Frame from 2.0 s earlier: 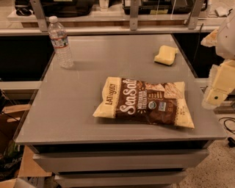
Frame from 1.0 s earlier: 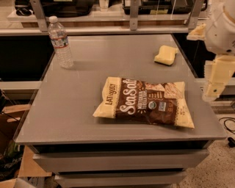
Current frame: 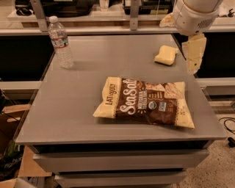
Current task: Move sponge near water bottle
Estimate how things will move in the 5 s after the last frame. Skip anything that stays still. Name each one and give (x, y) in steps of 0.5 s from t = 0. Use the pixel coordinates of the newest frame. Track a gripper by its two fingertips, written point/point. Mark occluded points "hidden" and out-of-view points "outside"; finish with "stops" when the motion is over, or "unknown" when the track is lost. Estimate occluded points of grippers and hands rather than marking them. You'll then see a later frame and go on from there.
robot gripper: (160, 25)/(191, 73) (157, 24)/(186, 70) (154, 22)/(181, 67) (151, 26)/(176, 68) (152, 29)/(174, 69) (154, 32)/(174, 70) (158, 33)/(175, 71) (160, 35)/(176, 73) (160, 38)/(176, 73) (160, 41)/(174, 73) (161, 44)/(173, 71)

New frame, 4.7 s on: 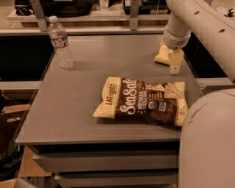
yellow sponge: (166, 55) (166, 55) (167, 54) (166, 51) (164, 42) (160, 34) (154, 30) (141, 30) (127, 30) (115, 35) (104, 39)
robot gripper: (160, 43)/(174, 73) (161, 45)/(173, 70) (162, 48)/(171, 66) (163, 47)/(170, 60) (163, 38)/(169, 51) (161, 31)/(167, 44) (155, 28)/(162, 40) (143, 28)/(151, 40) (129, 28)/(137, 39) (116, 32)/(126, 43) (107, 37)/(116, 46)

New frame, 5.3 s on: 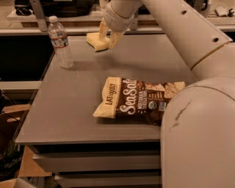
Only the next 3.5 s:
yellow sponge: (98, 42) (91, 43) (82, 45) (80, 46) (79, 48) (80, 50) (83, 55) (83, 55)
robot gripper: (101, 39)/(111, 48) (93, 41)/(103, 50) (85, 42)/(94, 51) (83, 44)/(92, 53) (81, 45)/(91, 53) (78, 42)/(93, 55) (73, 34)/(104, 61) (75, 29)/(112, 61)

